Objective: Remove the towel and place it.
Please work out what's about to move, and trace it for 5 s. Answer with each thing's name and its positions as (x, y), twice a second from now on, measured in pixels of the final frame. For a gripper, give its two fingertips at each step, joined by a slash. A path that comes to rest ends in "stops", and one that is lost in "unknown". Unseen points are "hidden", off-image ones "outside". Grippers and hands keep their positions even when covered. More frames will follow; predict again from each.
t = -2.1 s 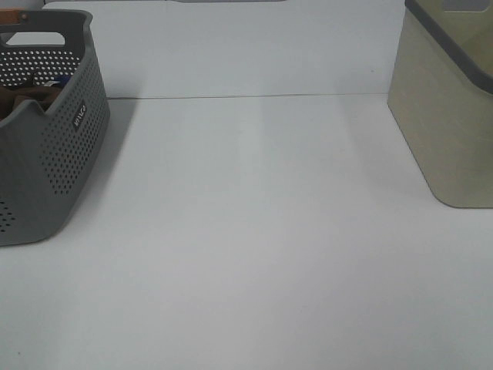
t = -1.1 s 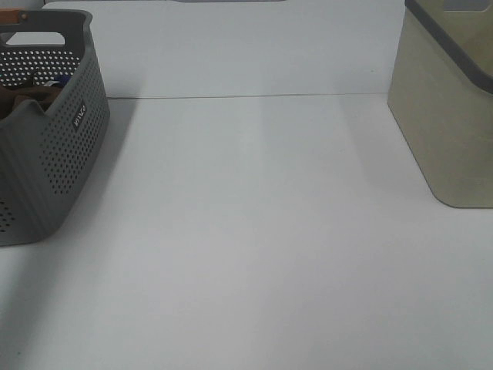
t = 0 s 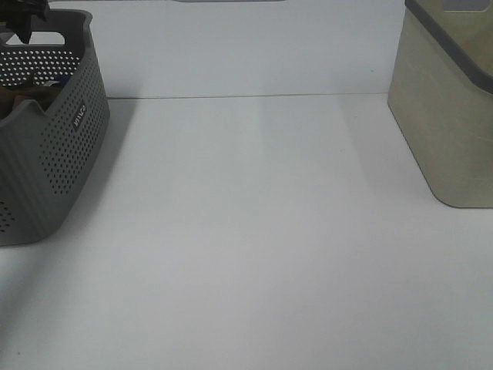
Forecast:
brown towel: (25, 100) (25, 100) (25, 100) (25, 100) (25, 96) (26, 79) (28, 62) (61, 48) (111, 54) (143, 66) (158, 71)
left gripper: (0, 45)/(26, 43) (0, 74)/(33, 71) (6, 83)/(30, 81) (13, 91)/(27, 90) (18, 97)/(25, 96) outside outside outside outside outside outside
right gripper: outside outside outside outside outside outside outside outside outside (423, 173)/(431, 177) (348, 129)/(365, 134)

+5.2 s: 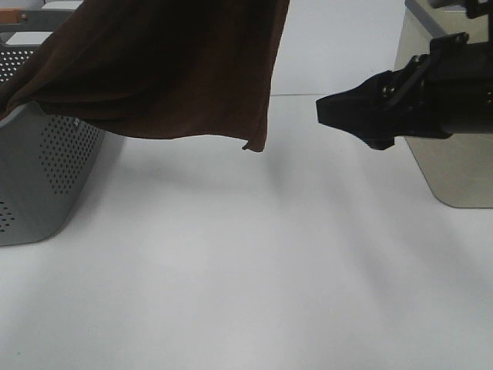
brown towel: (164, 73) (164, 72) (173, 76) (183, 81) (216, 86) (228, 71) (252, 67) (299, 101) (284, 115) (270, 68) (272, 59)
right gripper: (317, 111)/(339, 117) (250, 124)/(273, 124) (249, 114)/(266, 115) (252, 105)/(261, 106) (307, 110)/(312, 112) (377, 126)/(382, 128) outside outside outside outside outside

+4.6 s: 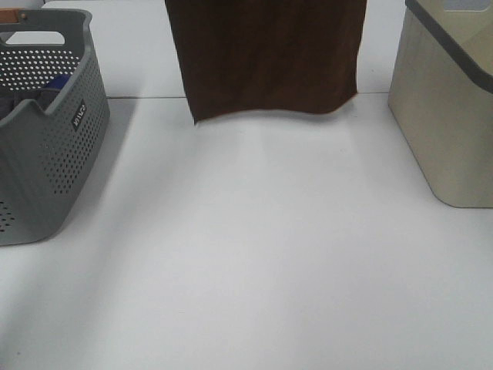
brown towel: (267, 55) (274, 59) (259, 66) (248, 91) (270, 137) (273, 188) (260, 239) (262, 255) (260, 262) (257, 268) (257, 268)
left gripper: outside outside outside (106, 12)/(111, 12) (97, 93)/(102, 93) (73, 201)/(79, 201) (42, 314)/(48, 314) (38, 346)/(44, 346) (47, 345)/(72, 350) (69, 323)/(111, 331) (67, 177)/(130, 178)
right gripper: outside outside outside (341, 59)/(346, 59) (385, 126)/(390, 128) (432, 222)/(437, 223) (474, 324)/(479, 325) (487, 356)/(491, 357) (472, 359)/(491, 363) (450, 346)/(491, 353) (398, 224)/(453, 216)

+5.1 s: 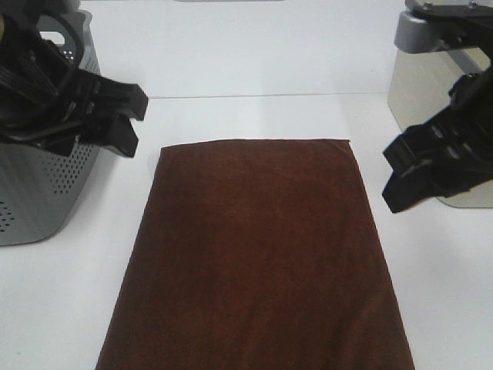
left gripper: (65, 156)/(131, 156) (89, 106)/(145, 107) (113, 105)/(163, 108) (136, 107)/(181, 113) (156, 109)/(196, 116) (156, 109)/(196, 117) (153, 117)/(192, 124) (147, 141)/(185, 143) (150, 152)/(185, 152) (155, 160)/(186, 159) (173, 153)/(178, 153)
right gripper: (390, 207)/(447, 196) (333, 144)/(380, 132) (329, 143)/(369, 135) (329, 146)/(362, 142) (330, 151)/(357, 150) (337, 162)/(355, 160) (344, 160)/(348, 159) stops

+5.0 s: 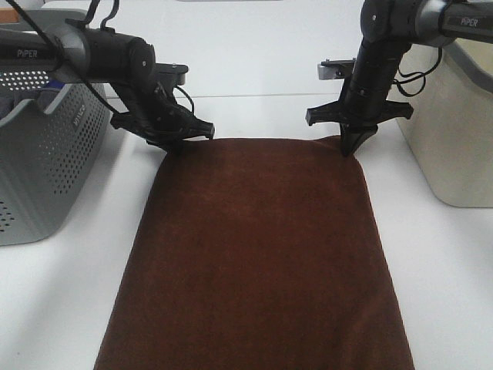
brown towel: (258, 267) (254, 246) (250, 229) (254, 215) (254, 220) (254, 225) stops
left gripper: (173, 153)/(178, 153) (185, 103)/(189, 103) (183, 79)/(188, 79) (180, 82)/(185, 82) (177, 76)/(184, 71) (175, 69)/(184, 60) (173, 65)/(183, 52) outside outside outside outside
right gripper: (344, 156)/(348, 156) (341, 107)/(345, 107) (338, 76)/(342, 75) (333, 49)/(338, 48) (324, 57)/(343, 55) (315, 65)/(348, 63) (308, 70)/(352, 68) outside outside (468, 92)/(491, 100) outside

